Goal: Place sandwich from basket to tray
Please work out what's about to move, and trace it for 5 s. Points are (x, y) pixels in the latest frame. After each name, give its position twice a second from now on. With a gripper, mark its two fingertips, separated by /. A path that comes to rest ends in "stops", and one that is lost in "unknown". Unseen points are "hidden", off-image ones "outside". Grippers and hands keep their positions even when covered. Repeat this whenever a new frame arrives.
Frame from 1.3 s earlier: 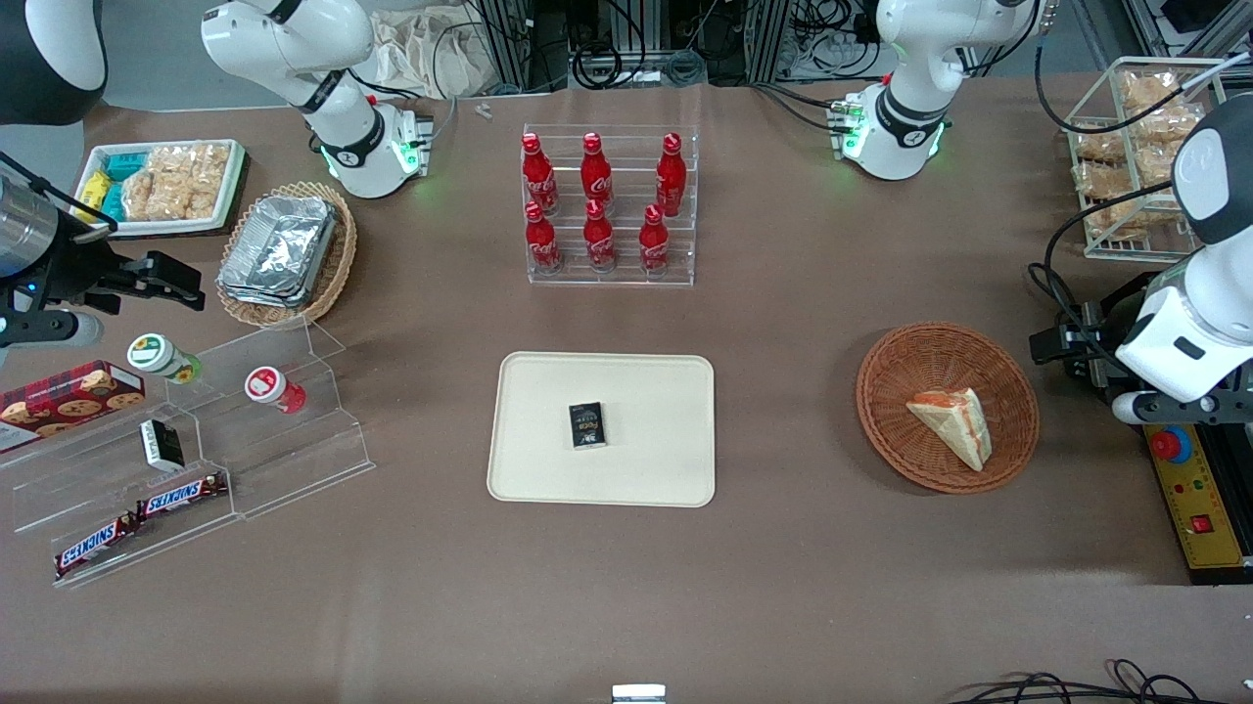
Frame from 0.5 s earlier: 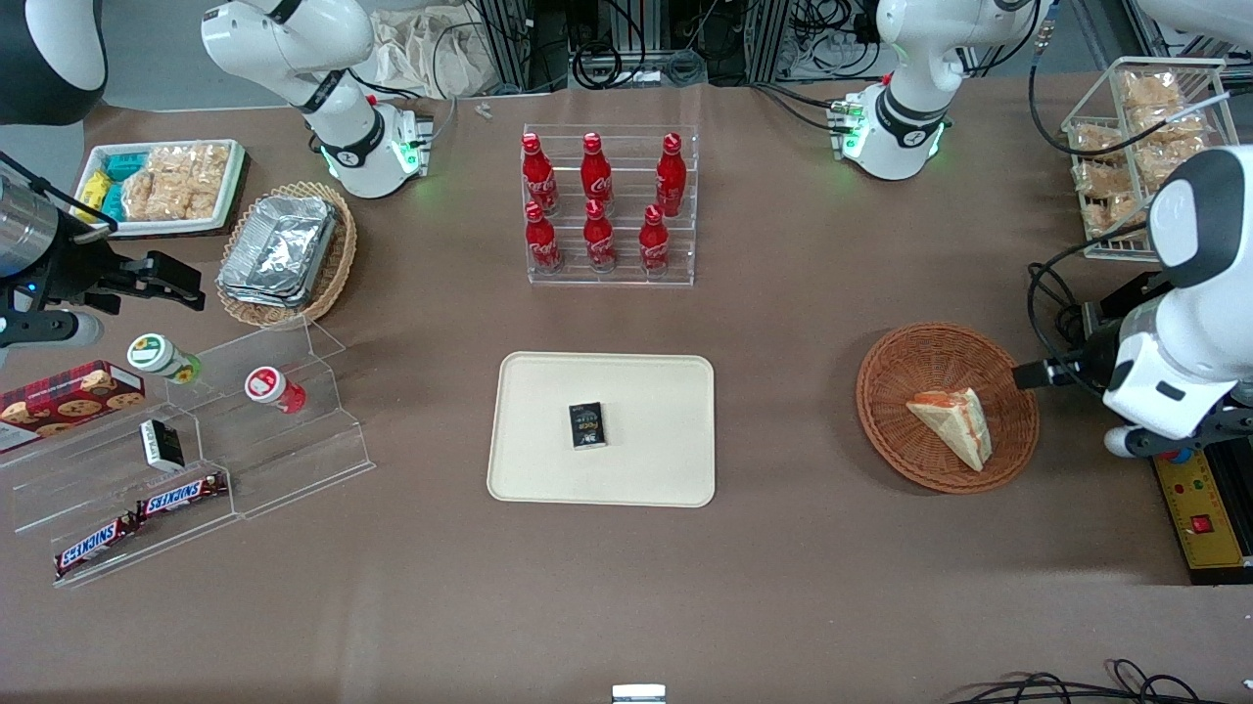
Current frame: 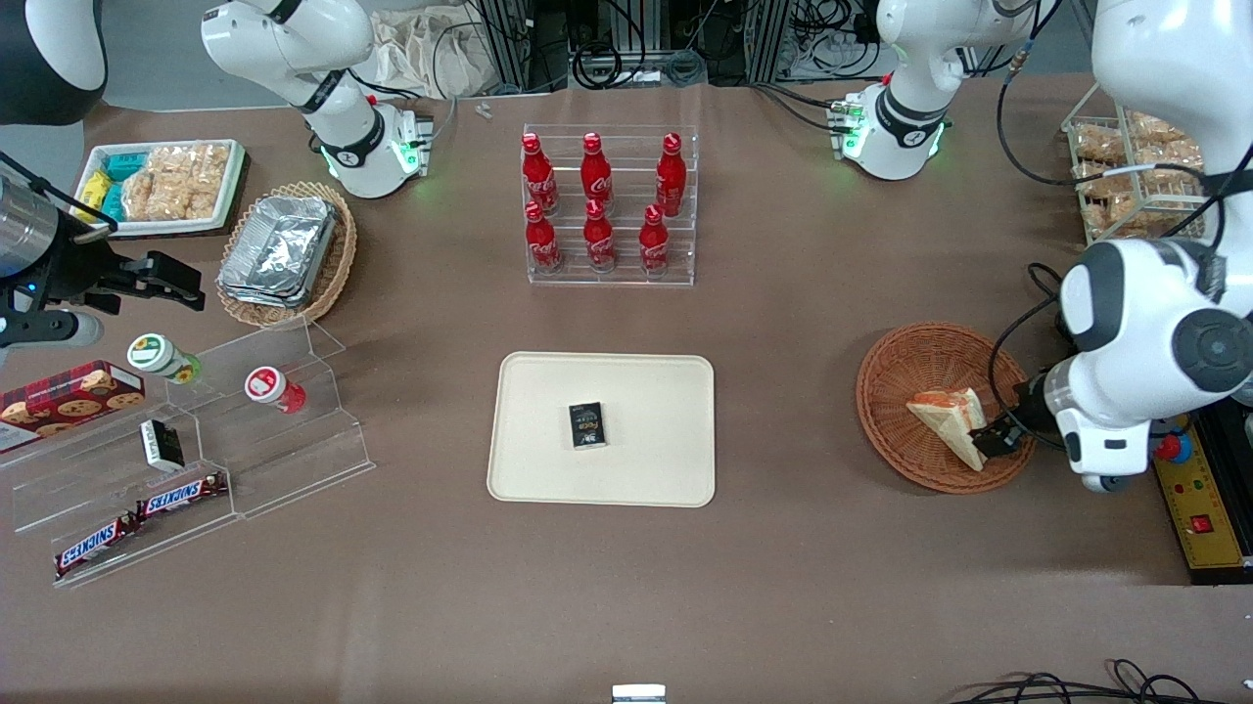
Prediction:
wrapped triangular sandwich: (953, 424) (953, 424) (954, 425) (963, 428) (966, 425) (878, 426) (723, 428) (688, 434) (676, 439) stops
gripper: (986, 447)/(1022, 404) (960, 435)/(993, 394) (959, 431)/(986, 395) (974, 437)/(984, 421) (1010, 431)/(1017, 420) (870, 421)/(882, 415) (722, 431)/(733, 428) (675, 434)/(685, 432) (675, 438)/(689, 436) (659, 440)/(708, 432) (736, 468)/(792, 450)

